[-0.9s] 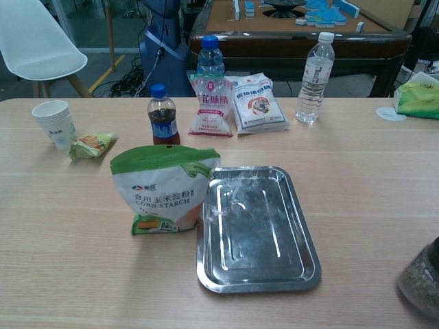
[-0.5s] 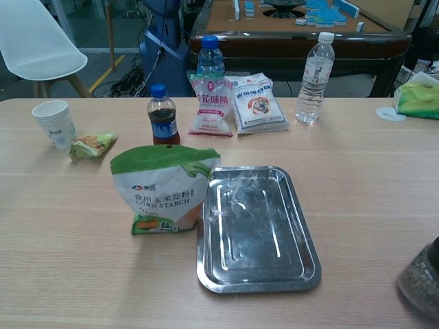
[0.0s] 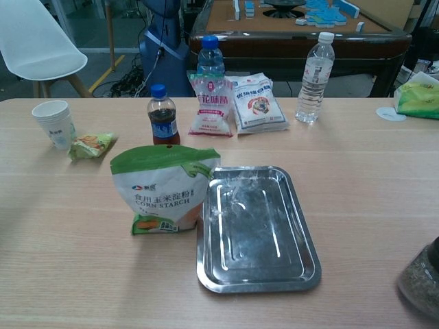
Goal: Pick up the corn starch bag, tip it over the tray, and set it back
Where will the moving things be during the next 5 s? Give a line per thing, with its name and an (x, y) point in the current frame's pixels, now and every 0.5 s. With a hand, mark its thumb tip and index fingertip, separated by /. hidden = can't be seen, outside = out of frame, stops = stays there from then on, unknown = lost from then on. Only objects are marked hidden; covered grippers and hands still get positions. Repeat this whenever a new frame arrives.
green and white corn starch bag: (165, 189) (165, 189) (165, 189) (165, 189) (166, 190) (170, 189) (169, 173) (181, 173) (185, 192) (186, 201) (184, 215)
five-fingered robot hand: outside (93, 220)/(117, 151) (117, 221)/(141, 156) (148, 226)/(171, 164) (165, 227)/(186, 173) (178, 223)/(189, 180) (169, 198)/(174, 174) (174, 195)/(184, 169) (180, 202)/(199, 184) (178, 197)/(201, 191) (175, 203)/(199, 205)

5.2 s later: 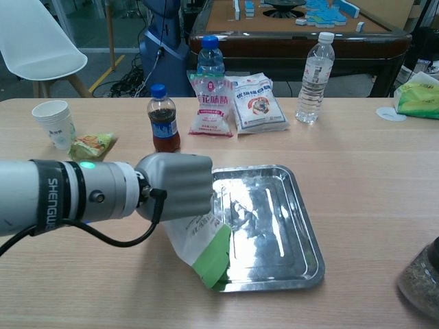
green and white corn starch bag: (184, 223) (188, 204) (180, 186) (167, 167) (175, 157) (185, 162) (187, 163) (179, 174) (170, 184) (163, 186) (163, 186)
five-fingered robot hand: (175, 211)/(200, 213) (178, 193)/(203, 193) (173, 188)/(194, 175) (165, 178)/(179, 153) (174, 178)/(179, 152) (187, 184)/(187, 159) (189, 184)/(187, 162) (182, 197)/(182, 171) (175, 209)/(184, 169) (158, 216)/(176, 162) (136, 217)/(158, 155)

